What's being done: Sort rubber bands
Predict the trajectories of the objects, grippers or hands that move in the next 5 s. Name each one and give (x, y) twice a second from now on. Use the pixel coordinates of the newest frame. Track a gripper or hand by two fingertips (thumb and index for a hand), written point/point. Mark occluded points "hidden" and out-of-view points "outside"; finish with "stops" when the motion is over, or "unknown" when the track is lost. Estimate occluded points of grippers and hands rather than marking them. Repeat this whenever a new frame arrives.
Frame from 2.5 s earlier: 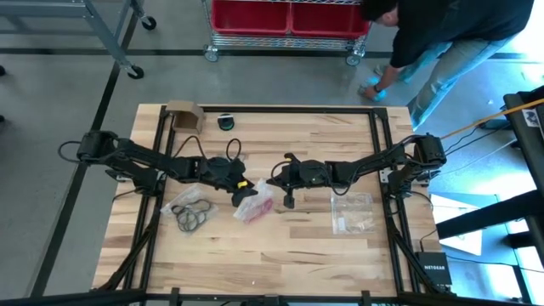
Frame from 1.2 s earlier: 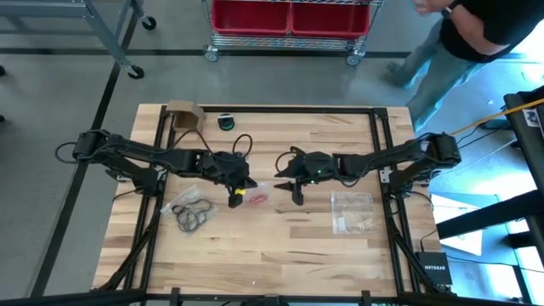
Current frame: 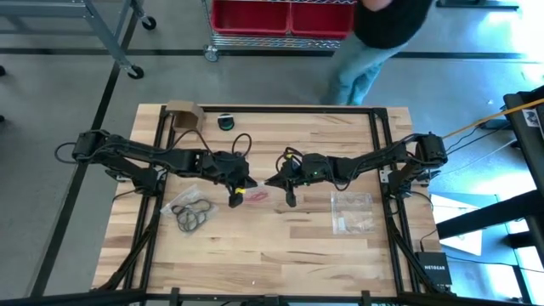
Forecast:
robot's right gripper: (265, 183)/(265, 183) (265, 182)/(265, 182) (265, 182)/(265, 182) (265, 182)/(265, 182) (265, 182)/(265, 182) (266, 184)/(266, 182) (264, 181)/(265, 176) (265, 174)/(265, 174) (275, 154)/(275, 154) (271, 171)/(271, 171) (265, 184)/(267, 176)

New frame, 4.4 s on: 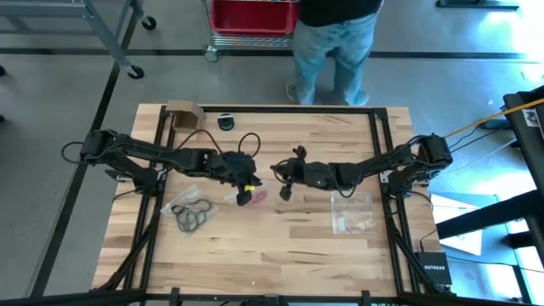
robot's right gripper: (271, 165)/(271, 165) (267, 184)/(268, 177) (265, 186)/(265, 181) (264, 188)/(264, 188) (267, 192)/(267, 192) (265, 188)/(265, 183) (265, 190)/(264, 184) (264, 186)/(264, 183) (264, 185)/(264, 185) (270, 203)/(270, 203) (269, 195)/(269, 195)

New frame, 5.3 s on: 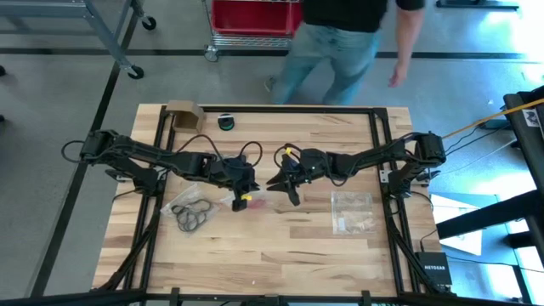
hand on the left: outside outside outside outside outside outside outside outside (411, 6)/(406, 10) (396, 2)/(393, 4) (388, 2)/(384, 4)
hand on the right: (390, 81)/(391, 87) (432, 41)/(434, 47) outside outside outside outside outside outside (462, 23)/(459, 31) (416, 42)/(415, 48) (403, 38)/(403, 44)
robot's right gripper: (267, 190)/(267, 186) (260, 191)/(259, 183) (261, 191)/(261, 185) (262, 189)/(262, 185) (262, 191)/(262, 191) (266, 197)/(266, 197) (267, 191)/(266, 190) (264, 191)/(263, 181) (263, 188)/(263, 182) (263, 188)/(263, 188) (264, 188)/(264, 188)

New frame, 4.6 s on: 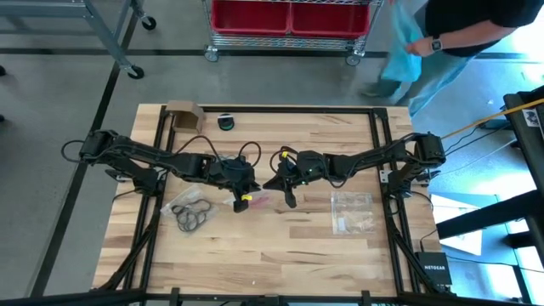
hand on the left: (394, 2)/(390, 3) (387, 2)/(383, 4) (380, 3)/(376, 5) (377, 3)/(371, 6) outside outside outside outside outside outside outside
hand on the right: (406, 46)/(406, 52) (402, 36)/(402, 42) (398, 26)/(397, 33) (401, 17)/(399, 24) (414, 10)/(412, 14) (428, 2)/(424, 5) (418, 8)/(415, 13) (381, 2)/(379, 6) outside outside outside

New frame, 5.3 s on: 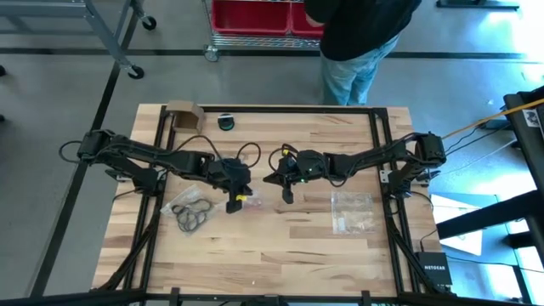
clear bag of red rubber bands: (241, 200) (242, 198) (244, 197) (244, 197) (244, 197) (245, 194) (250, 188) (255, 183) (258, 186) (262, 193) (253, 199)
robot's left gripper: (252, 192)/(252, 193) (255, 190)/(255, 190) (257, 189)/(257, 190) (257, 189)/(257, 189) (257, 189)/(257, 189) (257, 188)/(257, 188) (254, 189)/(254, 189) (242, 195)/(242, 195) (241, 186)/(241, 189) (250, 171)/(251, 181) (256, 195)/(256, 202)
robot's right gripper: (264, 181)/(264, 181) (274, 187)/(274, 187) (262, 195)/(261, 187) (268, 189)/(267, 179) (260, 193)/(258, 185) (258, 184)/(258, 184) (264, 169)/(264, 169) (272, 165)/(272, 165) (271, 171)/(271, 170) (273, 192)/(272, 181) (288, 202)/(290, 191)

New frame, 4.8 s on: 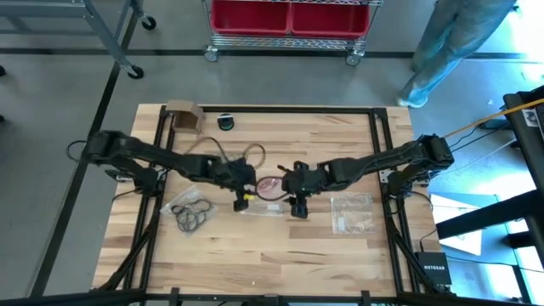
clear bag of red rubber bands: (264, 197) (236, 201) (221, 205) stops
clear bag of beige rubber bands: (353, 212) (353, 212) (347, 212) (336, 209) (314, 208) (302, 208) (298, 206) (293, 203) stops
robot's left gripper: (257, 186)/(258, 194) (234, 199)/(235, 205) (232, 196)/(232, 203) (243, 184)/(243, 191) (252, 182)/(252, 189) (259, 190)/(259, 197) (268, 203)/(266, 210) (272, 193)/(270, 200) (268, 189)/(266, 196) (268, 192)/(265, 198) (267, 200)/(267, 200)
robot's right gripper: (284, 201)/(285, 190) (300, 213)/(303, 202) (328, 217)/(332, 207) (325, 223)/(329, 214) (279, 200)/(279, 190) (281, 193)/(281, 182) (295, 221)/(296, 210) (281, 209)/(281, 198) stops

